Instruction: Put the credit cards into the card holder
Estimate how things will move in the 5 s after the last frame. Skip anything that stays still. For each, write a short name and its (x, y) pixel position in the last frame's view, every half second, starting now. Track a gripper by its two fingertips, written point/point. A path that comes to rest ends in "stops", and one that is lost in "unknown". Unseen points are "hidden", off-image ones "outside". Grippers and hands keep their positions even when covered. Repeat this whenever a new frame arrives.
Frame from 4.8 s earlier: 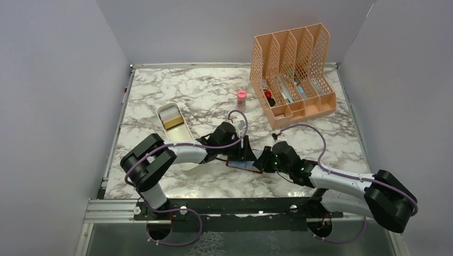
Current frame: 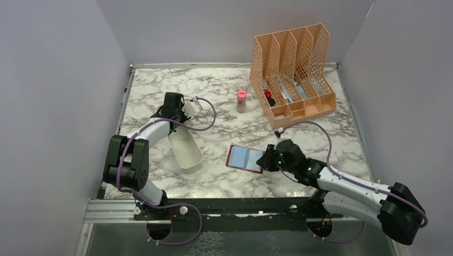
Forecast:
gold card with black stripe: hidden hidden (178, 132) (180, 131) (182, 130) (183, 129) (182, 128) (181, 127) (180, 126) (180, 124) (203, 104)
robot's left gripper: (168, 113)/(172, 119) (169, 112)/(171, 116) (170, 112)/(176, 121) (174, 115)/(179, 125) (172, 112)/(177, 122) (173, 113)/(176, 119) (173, 114)/(175, 118) (173, 116)/(173, 116) (175, 116)/(175, 116) (183, 98)/(183, 98) (203, 103)/(203, 103)

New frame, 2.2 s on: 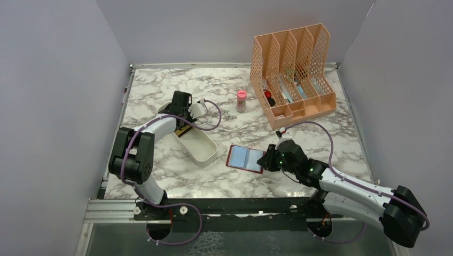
gold card with black stripe: (183, 130) (182, 129) (181, 128) (180, 127) (180, 125) (189, 116) (215, 120) (234, 150) (239, 158) (244, 158) (246, 157)
robot's left gripper: (172, 112)/(177, 121) (173, 114)/(175, 119) (173, 114)/(174, 117) (173, 118)/(173, 118) (177, 112)/(177, 112) (187, 95)/(187, 95) (216, 118)/(216, 118) (237, 151)/(237, 151) (240, 156)/(240, 156) (244, 155)/(244, 155) (245, 155)/(245, 155)

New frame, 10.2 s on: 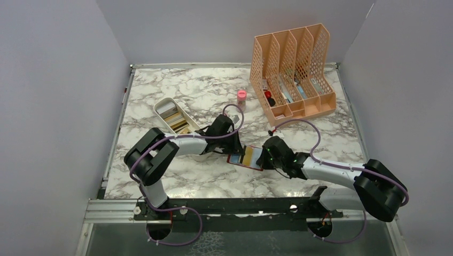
robot's left gripper: (244, 153)/(244, 153) (244, 153)/(246, 153) (244, 153)/(247, 153) (244, 153)/(248, 153) (241, 153)/(247, 153) (246, 155)/(251, 156) (250, 157)/(255, 157) (247, 149)/(253, 150) (208, 109)/(222, 113) (175, 111)/(186, 119) (173, 112)/(184, 123)
robot's right gripper: (257, 162)/(257, 162) (259, 162)/(260, 162) (262, 160)/(263, 160) (262, 163)/(264, 163) (262, 163)/(264, 163) (261, 162)/(263, 163) (260, 162)/(262, 162) (261, 159)/(264, 159) stops

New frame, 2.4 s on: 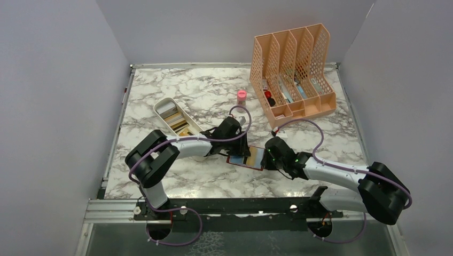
robot's left gripper: (245, 155)/(250, 155) (249, 157)/(255, 157) (248, 155)/(253, 156) (221, 114)/(235, 118) (177, 110)/(188, 116) (173, 112)/(183, 122) (170, 110)/(179, 120) (168, 107)/(173, 114) (167, 107)/(173, 114) (164, 103)/(170, 110) (166, 106)/(168, 109)

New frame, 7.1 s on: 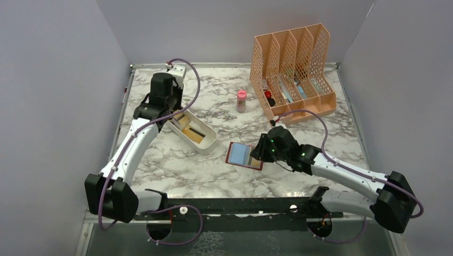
white oblong tray: (187, 126) (187, 126) (187, 126) (187, 126) (187, 127) (188, 130) (188, 133) stops
gold card with black stripe: (193, 134) (195, 135) (195, 136) (195, 136) (196, 137) (197, 141) (199, 146) stops
grey card with black stripe: (176, 122) (183, 125) (188, 127) (188, 127) (188, 128) (190, 132) (192, 137) stops
robot's left gripper: (177, 97)/(177, 97) (170, 107)/(179, 107) (163, 102)/(174, 107) (161, 102)/(172, 108) (160, 102)/(171, 108) (159, 100)/(170, 107) (160, 105)/(171, 114) (168, 105)/(179, 115) (169, 105)/(177, 115) (171, 106)/(177, 115) (173, 106)/(179, 115)
robot's right gripper: (251, 154)/(255, 155) (245, 152)/(250, 153) (245, 152)/(250, 152) (223, 136)/(231, 139) (208, 139)/(215, 142) (211, 145)/(216, 148) (212, 158)/(217, 160) (214, 157)/(222, 159) stops

